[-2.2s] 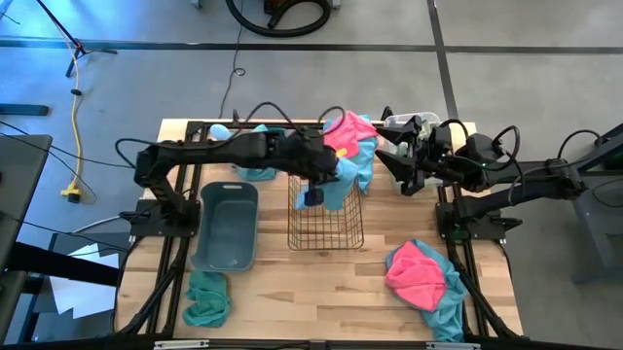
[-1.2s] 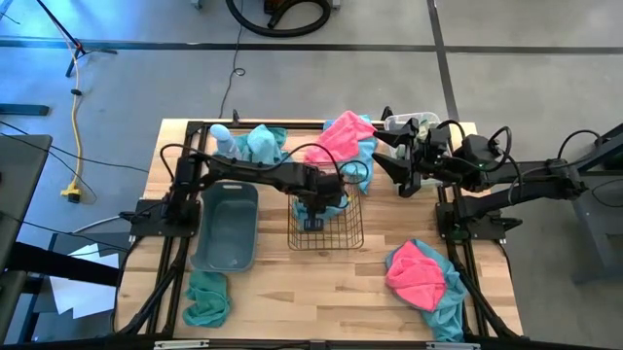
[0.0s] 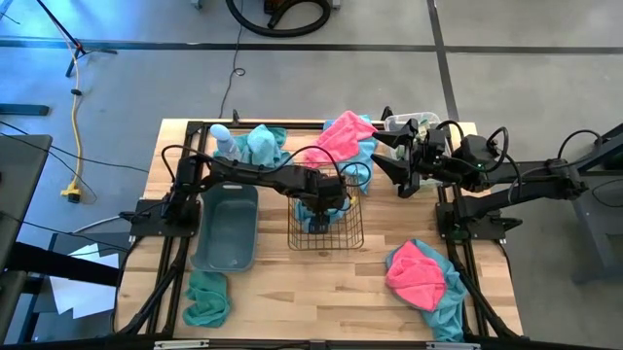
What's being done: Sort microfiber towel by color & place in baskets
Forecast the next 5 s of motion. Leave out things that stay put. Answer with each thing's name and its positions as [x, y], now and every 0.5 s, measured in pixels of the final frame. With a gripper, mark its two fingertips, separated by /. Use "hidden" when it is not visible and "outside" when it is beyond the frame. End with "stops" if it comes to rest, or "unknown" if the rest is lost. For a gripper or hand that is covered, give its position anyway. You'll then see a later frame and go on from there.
robot's left gripper: [326, 204]/[326, 220] [327, 200]/[327, 216] [324, 182]/[322, 201] [298, 161]/[297, 181] [279, 148]/[279, 169] [264, 150]/[264, 168] [262, 149]/[262, 167] [263, 167]/[258, 182] [259, 228]/[247, 242] [226, 283]/[218, 302] [198, 303]/[192, 325]

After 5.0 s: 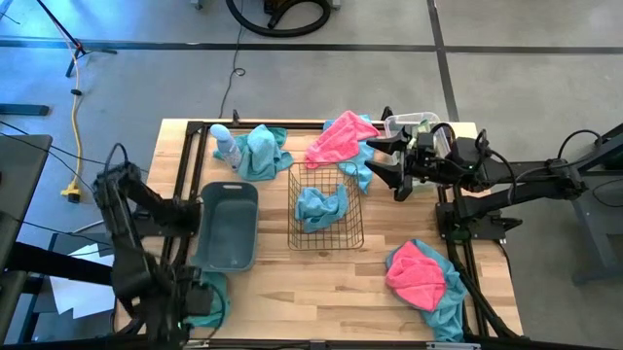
robot's left gripper: [198, 303]/[192, 325] [206, 296]/[202, 316] [207, 296]/[203, 316] [209, 295]/[205, 314] [207, 292]/[202, 311] [211, 298]/[201, 316] [219, 293]/[204, 304] [221, 301]/[205, 310] [221, 295]/[205, 304] [210, 301]/[208, 302] [211, 306]/[211, 306]

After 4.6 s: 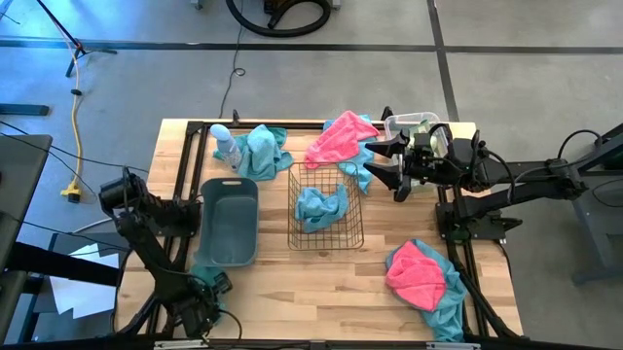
teal green towel: [205, 295] [206, 298] [223, 281] [230, 238] [227, 183] [238, 176] [258, 179] [303, 183] [329, 192] [334, 204] [331, 210]
robot's left gripper: [209, 302]/[208, 302] [210, 308]/[210, 308] [210, 303]/[210, 303] [238, 235]/[238, 235] [227, 166]/[227, 166] [245, 171]/[245, 171] [263, 172]/[263, 172] [308, 174]/[308, 174] [333, 183]/[333, 183] [336, 200]/[336, 201] [335, 205]/[335, 211]

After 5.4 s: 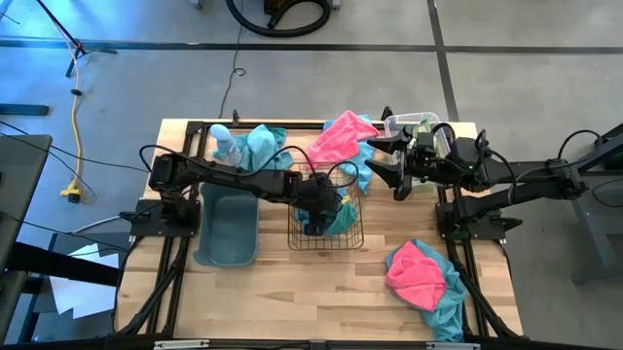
robot's left gripper: [331, 203]/[330, 216] [319, 196]/[319, 211] [309, 168]/[312, 185] [289, 139]/[294, 158] [271, 149]/[272, 165] [276, 162]/[273, 179] [282, 163]/[281, 180] [288, 165]/[288, 181] [288, 127]/[294, 140] [272, 138]/[277, 148] [261, 134]/[266, 144]
robot's right gripper: [365, 162]/[367, 143] [365, 161]/[367, 143] [369, 160]/[370, 141] [369, 162]/[371, 142] [360, 165]/[362, 145] [343, 169]/[347, 151] [343, 185]/[343, 165] [343, 185]/[343, 164] [342, 176]/[345, 157] stops

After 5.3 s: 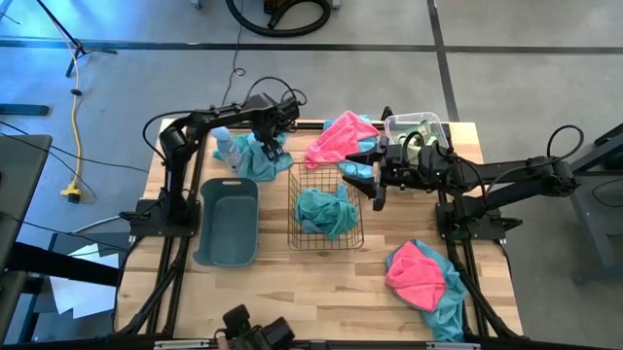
turquoise blue towel: [262, 155] [265, 141] [267, 128] [271, 119] [278, 125] [285, 135] [291, 156] [294, 170] [294, 173] [299, 178] [312, 182]
robot's left gripper: [260, 138]/[265, 148] [259, 145]/[262, 150] [263, 129]/[263, 130] [258, 93]/[258, 93] [252, 94]/[252, 94] [265, 120]/[265, 120] [271, 139]/[271, 139] [273, 153]/[273, 153] [275, 158]/[275, 158] [278, 159]/[278, 159] [291, 163]/[291, 163]
robot's right gripper: [342, 177]/[345, 158] [342, 178]/[345, 159] [342, 178]/[345, 159] [342, 177]/[345, 159] [344, 164]/[349, 145] [346, 159]/[352, 139] [346, 163]/[348, 144] [348, 168]/[346, 148] stops

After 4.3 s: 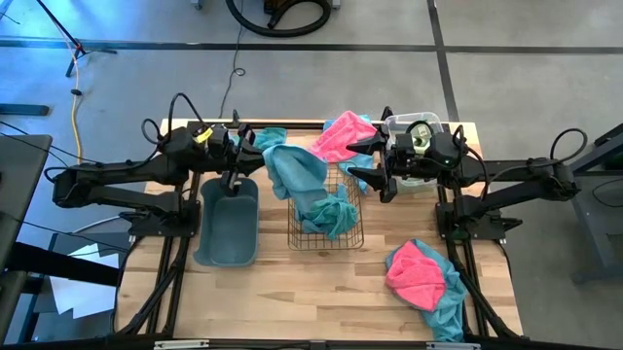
turquoise blue towel: [295, 174] [305, 183] [322, 181] [324, 189] [326, 198] [324, 202] stops
robot's left gripper: [275, 157]/[275, 157] [286, 164]/[286, 164] [306, 162]/[306, 162] [327, 173]/[327, 173] [333, 184]/[333, 184] [324, 198]/[324, 198] [323, 204]/[323, 204] [322, 204]/[321, 207] [321, 195]/[320, 207] [316, 176]/[316, 190] [296, 160]/[296, 175]
robot's right gripper: [347, 168]/[346, 148] [349, 167]/[347, 146] [365, 159]/[364, 137] [366, 163]/[364, 143] [365, 164]/[364, 144] [364, 166]/[362, 146] [364, 167]/[362, 147] [363, 167]/[362, 148] [363, 166]/[362, 147] [362, 164]/[362, 145] [356, 157]/[359, 139]

